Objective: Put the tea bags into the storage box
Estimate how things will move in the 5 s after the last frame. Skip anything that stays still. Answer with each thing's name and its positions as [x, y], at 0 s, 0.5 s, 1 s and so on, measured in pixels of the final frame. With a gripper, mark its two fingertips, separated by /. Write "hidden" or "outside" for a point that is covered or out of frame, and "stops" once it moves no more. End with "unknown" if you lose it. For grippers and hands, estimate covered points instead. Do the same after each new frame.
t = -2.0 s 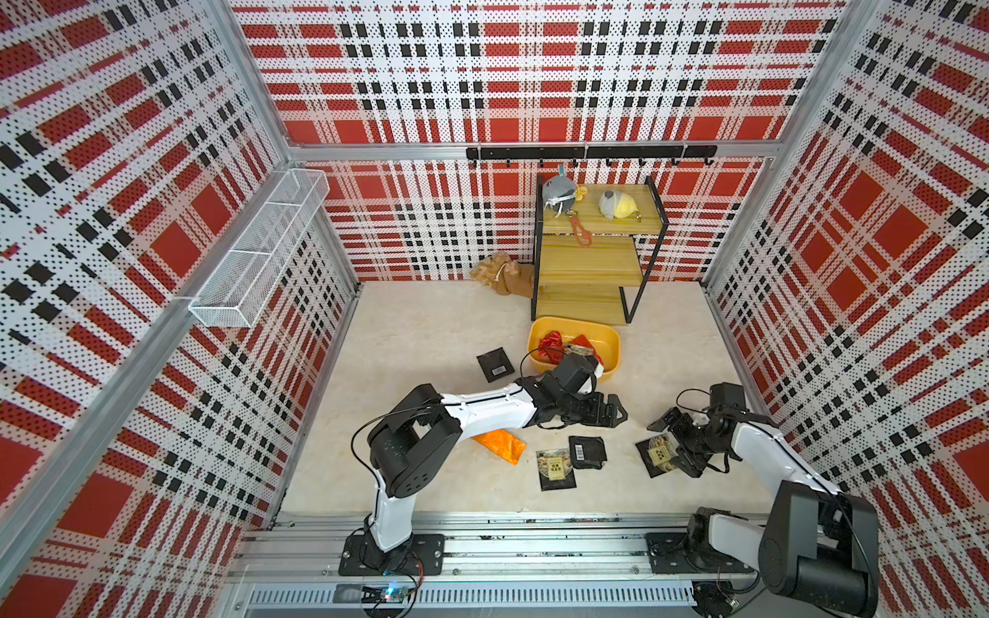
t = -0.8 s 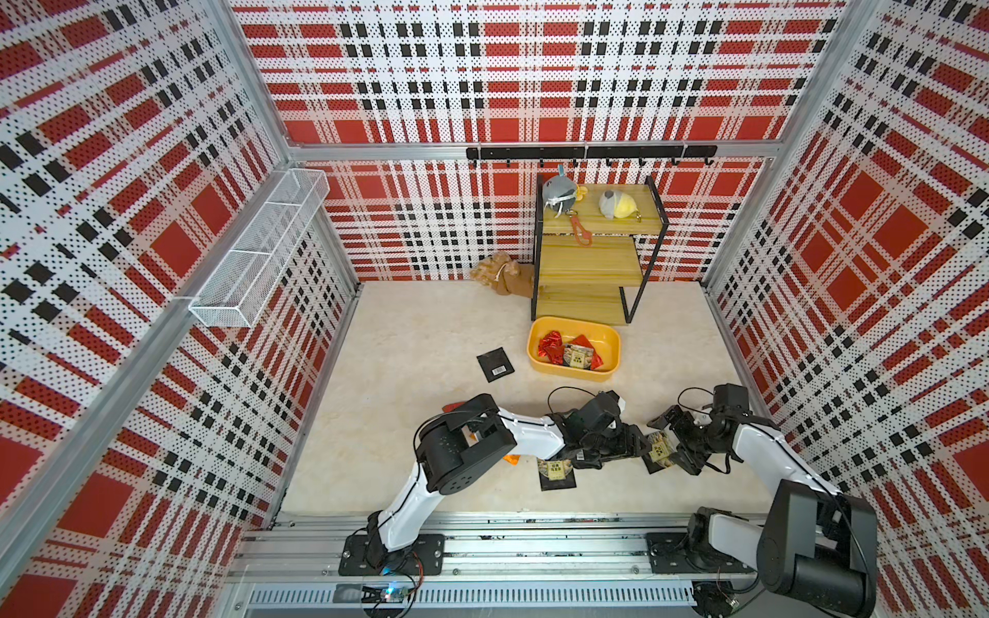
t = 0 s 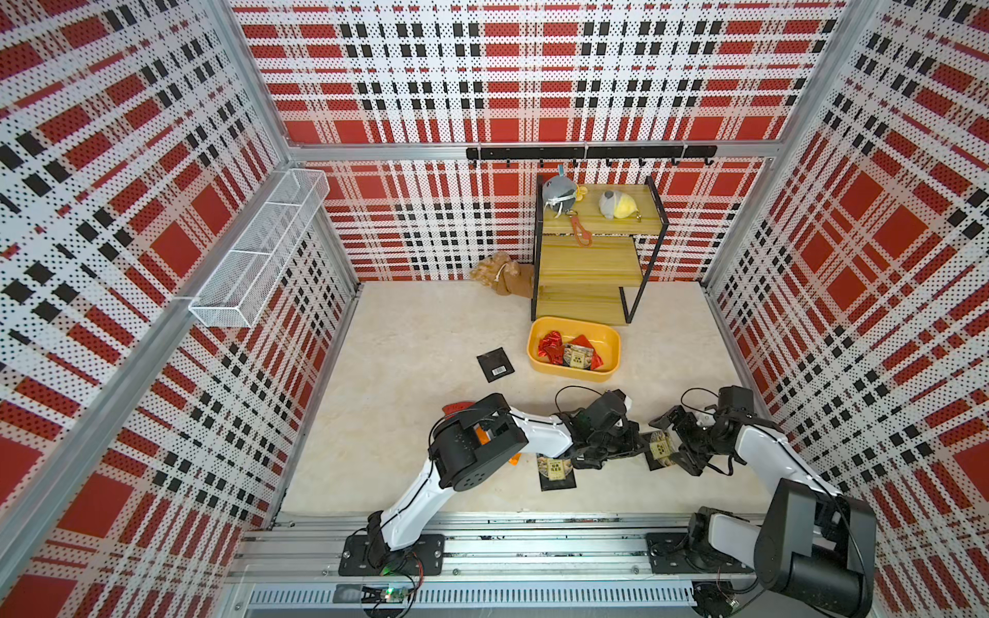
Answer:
black tea bag with yellow label: [660, 450] [658, 447] [649, 351] [630, 352] [610, 354] [595, 355] [595, 355] [595, 355] [595, 355] [595, 355] hidden
orange tea bag: [498, 442] [498, 442] [498, 442] [498, 442] [498, 442] [498, 442] [498, 442] [498, 442] [500, 439] [507, 431] [541, 376]
robot's left gripper: [648, 449]/[649, 449] [648, 443]/[649, 443] [636, 351]/[637, 351] [592, 339]/[594, 339] [550, 339]/[577, 325] [484, 333]/[516, 318] [425, 368]/[459, 348] [409, 384]/[443, 362] [411, 388]/[444, 365] [414, 399]/[446, 375] [437, 406]/[468, 383]
robot's right gripper: [651, 424]/[671, 457] [678, 386]/[696, 419] [677, 385]/[696, 418] [661, 393]/[683, 422] [622, 393]/[651, 413] [556, 408]/[590, 400] [496, 433]/[524, 407] [482, 448]/[507, 418] [487, 450]/[504, 427] [491, 440]/[505, 423] [526, 374]/[544, 363]

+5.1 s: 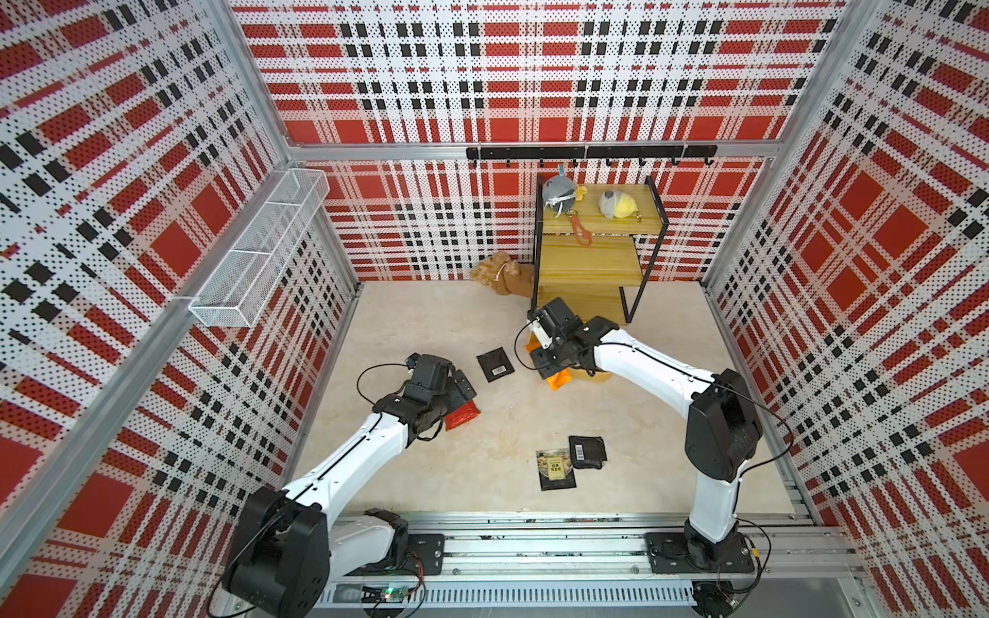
orange tea bag: [549, 363] [582, 350] stops
red tea bag: [460, 414] [460, 414] [460, 414] [460, 416] [461, 416] [462, 416] hidden [547, 348] [556, 349] stops
robot's left gripper: [437, 408]/[468, 385] [438, 412]/[471, 392] [443, 409]/[478, 394] [442, 413]/[479, 402] [444, 418]/[481, 410] [451, 415]/[477, 410] [473, 375]/[500, 367] [531, 336]/[557, 331] [545, 337]/[574, 332] [544, 334]/[575, 329] [515, 339]/[547, 332]
robot's right gripper: [536, 365]/[554, 355] [567, 344]/[587, 336] [566, 347]/[596, 334] [571, 339]/[601, 325] [573, 338]/[604, 324] [575, 336]/[605, 322] [589, 342]/[625, 333] [610, 376]/[648, 374] [600, 421]/[638, 419] [600, 438]/[628, 442] [595, 456]/[617, 460]

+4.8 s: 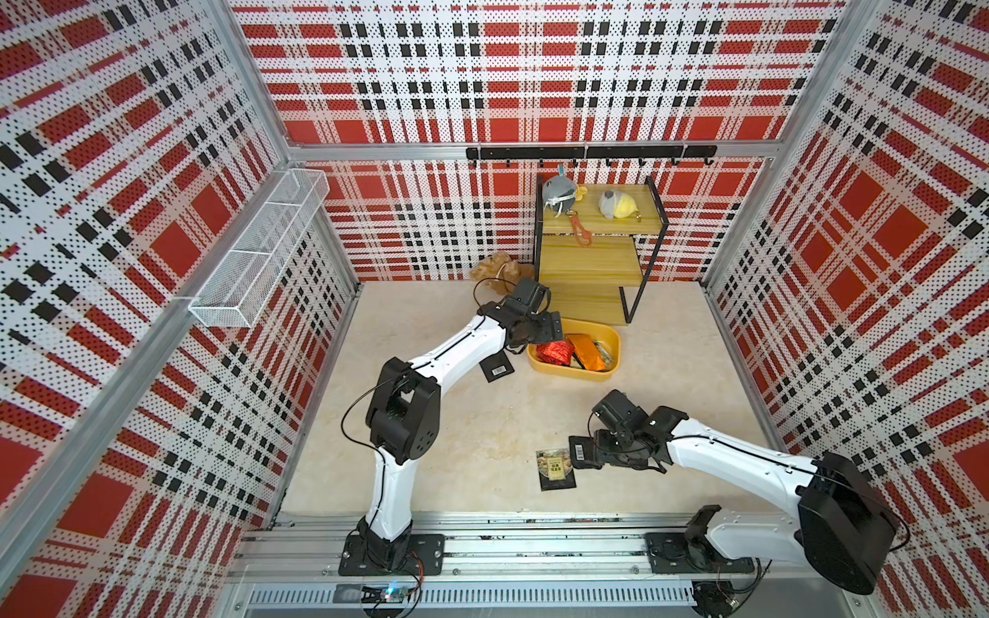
black tea bag with barcode: [587, 451] [587, 451] [589, 450] [592, 459] [592, 476] [592, 476] [592, 476] [592, 476] [591, 475] [593, 469] [596, 463]
robot's left gripper: [528, 336]/[560, 330] [507, 350]/[539, 343] [493, 353]/[524, 345] [486, 358]/[518, 350] [480, 366]/[512, 357] [472, 368]/[503, 359] stops

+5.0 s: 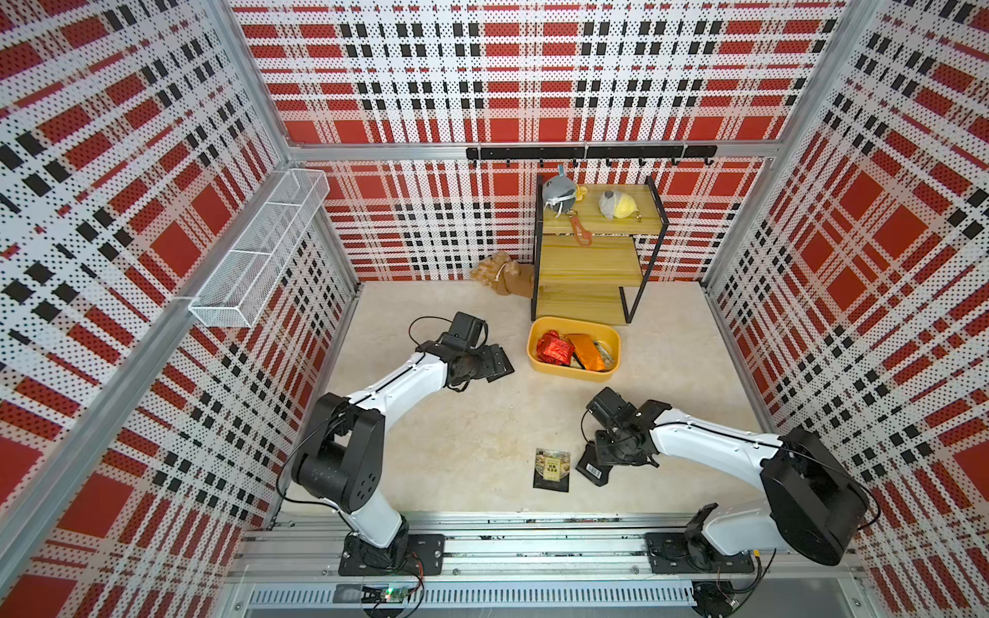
black tea bag with barcode: [596, 463] [593, 462] [593, 462] [594, 462] [593, 459] [584, 434] [590, 382] [597, 354] [600, 356] [600, 357] hidden
robot's right gripper: [610, 455]/[610, 455] [611, 454]/[624, 455] [611, 455]/[622, 456] [608, 456]/[618, 457] [611, 459]/[612, 460] [607, 434]/[608, 434] [610, 368]/[611, 368] [613, 349]/[614, 349] [604, 340]/[623, 343] [542, 337]/[543, 337] [510, 357]/[511, 357]

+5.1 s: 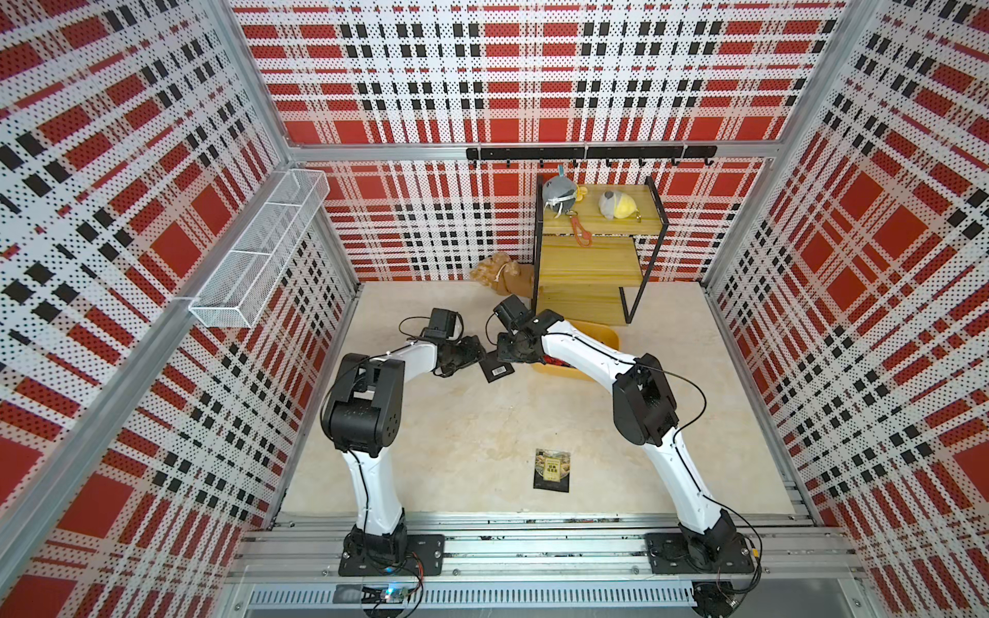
black tea bag with barcode: [494, 365] [494, 365] [494, 365] [498, 365] [499, 363] [503, 362] [499, 363] [510, 343] [550, 329] [566, 345] [572, 355]
robot's left gripper: [464, 363]/[486, 352] [465, 363]/[487, 352] [468, 364]/[490, 353] [480, 364]/[495, 356] [485, 363]/[495, 358] [497, 362]/[498, 361] [489, 365]/[491, 364] [507, 342]/[508, 342] [547, 329]/[548, 329] [552, 339]/[563, 334] [535, 324]/[564, 312]
robot's right gripper: [507, 355]/[508, 355] [507, 368]/[508, 368] [508, 369]/[509, 369] [508, 369]/[509, 369] [508, 369]/[508, 369] [509, 369]/[510, 369] [505, 360]/[518, 361] [522, 330]/[545, 334] [584, 367]/[608, 375] [590, 393]/[613, 400] [575, 406]/[598, 412]

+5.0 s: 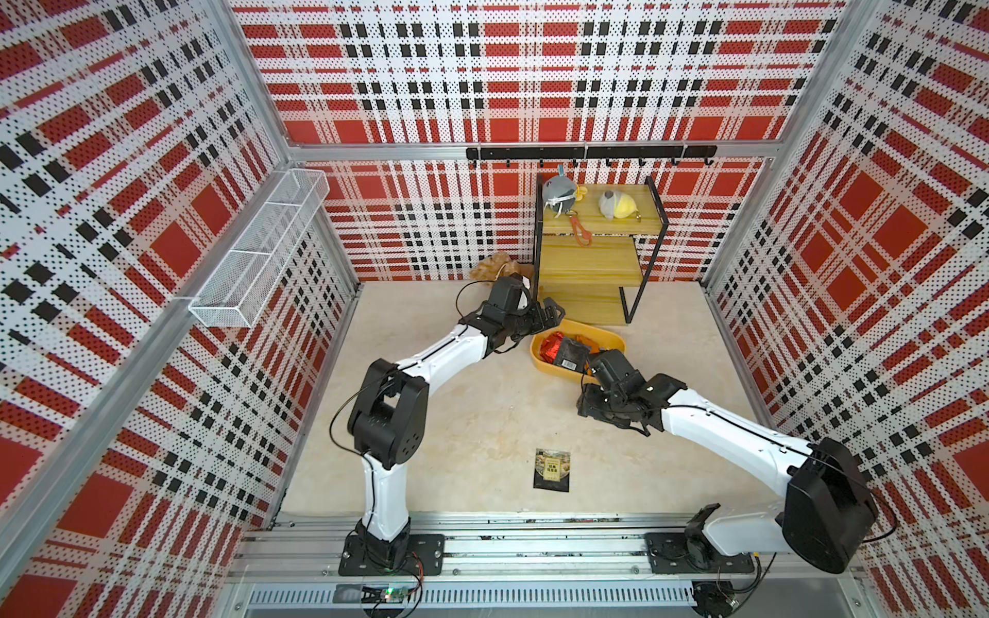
black tea bag with yellow label: [552, 470] [552, 470] [552, 470] [552, 470] [552, 470] [552, 470] [550, 470] [549, 471] [551, 464] [578, 383] [591, 362]
robot's left gripper: [536, 325]/[565, 313] [507, 385]/[537, 373] [506, 432]/[533, 420] [533, 444]/[535, 443] [537, 458]/[539, 457] [538, 456]/[540, 455] [540, 454]/[541, 453] [539, 453]/[541, 453] [534, 448]/[548, 443] [475, 360]/[502, 342] [422, 368]/[450, 347]
robot's right gripper: [578, 404]/[600, 411] [560, 436]/[569, 438] [561, 453]/[576, 456] [567, 463]/[592, 472] [564, 467]/[588, 479] [555, 465]/[578, 477] [550, 464]/[568, 474] [559, 468]/[565, 472] [564, 468]/[564, 469] [587, 385]/[587, 386] [605, 356]/[606, 357]

